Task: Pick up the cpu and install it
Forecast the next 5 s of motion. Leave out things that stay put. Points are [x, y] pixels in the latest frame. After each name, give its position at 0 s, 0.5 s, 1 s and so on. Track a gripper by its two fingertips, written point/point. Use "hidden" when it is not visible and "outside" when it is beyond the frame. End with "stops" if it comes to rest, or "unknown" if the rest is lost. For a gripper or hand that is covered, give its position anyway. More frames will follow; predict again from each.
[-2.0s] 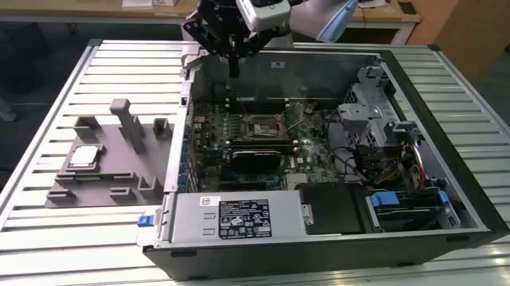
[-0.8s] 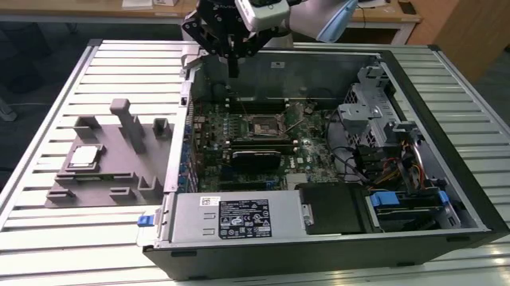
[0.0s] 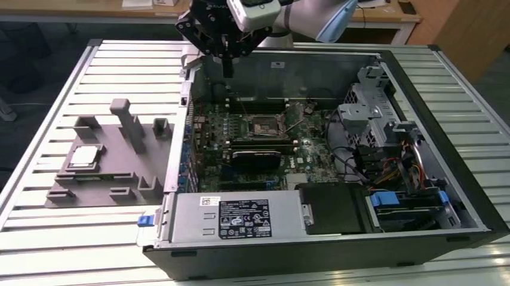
gripper: [229, 75]/[229, 75] [226, 75]/[225, 75] [222, 75]/[221, 75] [219, 75]/[219, 75] [216, 75]/[216, 75] [213, 75]/[212, 75] [209, 75]/[209, 75] [206, 75]/[206, 75] [203, 75]/[203, 75] [200, 75]/[199, 75] [195, 75]/[195, 75]

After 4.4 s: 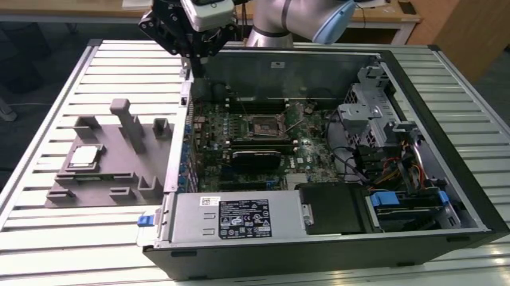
gripper: [200, 75]/[200, 75] [196, 75]/[196, 75] [192, 75]/[192, 75] [188, 75]/[187, 75] [183, 75]/[183, 75] [179, 75]/[179, 75] [174, 75]/[173, 75] [169, 75]/[168, 75] [163, 75]/[163, 75] [158, 75]/[157, 75] [152, 75]/[152, 75]

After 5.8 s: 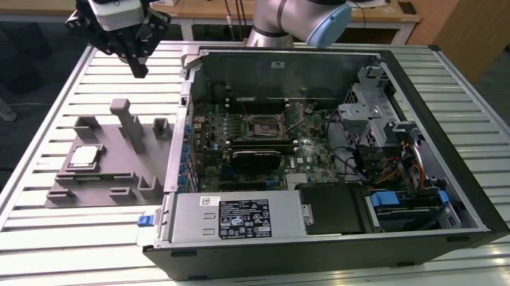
gripper: [144, 75]/[143, 75] [138, 75]/[138, 75] [132, 75]/[131, 75] [127, 75]/[126, 75] [123, 76]/[123, 76] [120, 77]/[120, 77] [117, 77]/[117, 77] [114, 78]/[114, 78] [112, 79]/[112, 79] [109, 79]/[109, 79] [106, 81]/[106, 81]

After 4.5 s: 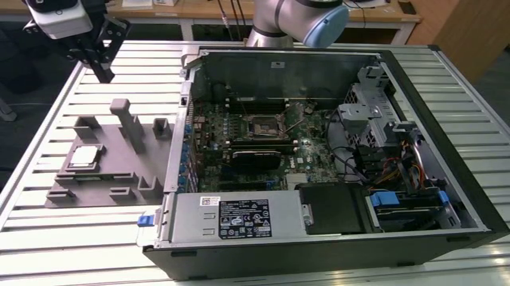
gripper: [109, 79]/[109, 79] [106, 81]/[106, 81] [103, 83]/[102, 82] [100, 84]/[99, 84] [96, 85]/[96, 85] [93, 86]/[93, 86] [91, 89]/[91, 89] [90, 91]/[89, 91] [88, 92]/[88, 92] stops

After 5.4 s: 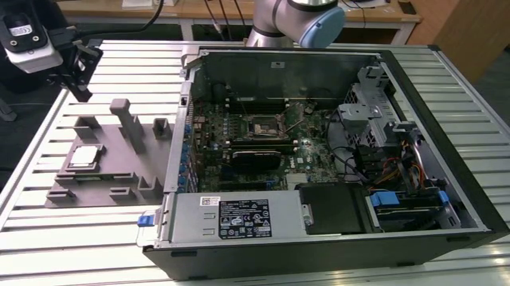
gripper: [87, 98]/[87, 98] [87, 100]/[87, 100] [87, 102]/[87, 102] [86, 104]/[85, 104] [85, 107]/[84, 107] [85, 110]/[84, 110] stops

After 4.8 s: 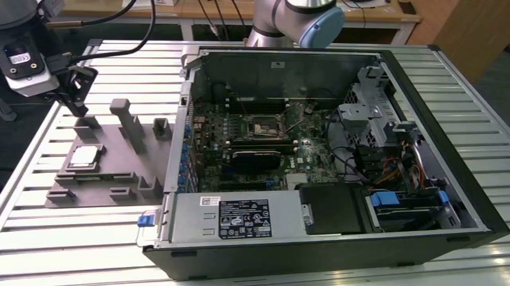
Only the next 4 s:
gripper: [84, 113]/[83, 113] [83, 114]/[83, 114] [83, 115]/[82, 115] [83, 117]/[82, 117] [83, 118]/[82, 118] [83, 120]/[83, 120] [83, 121]/[83, 121] stops

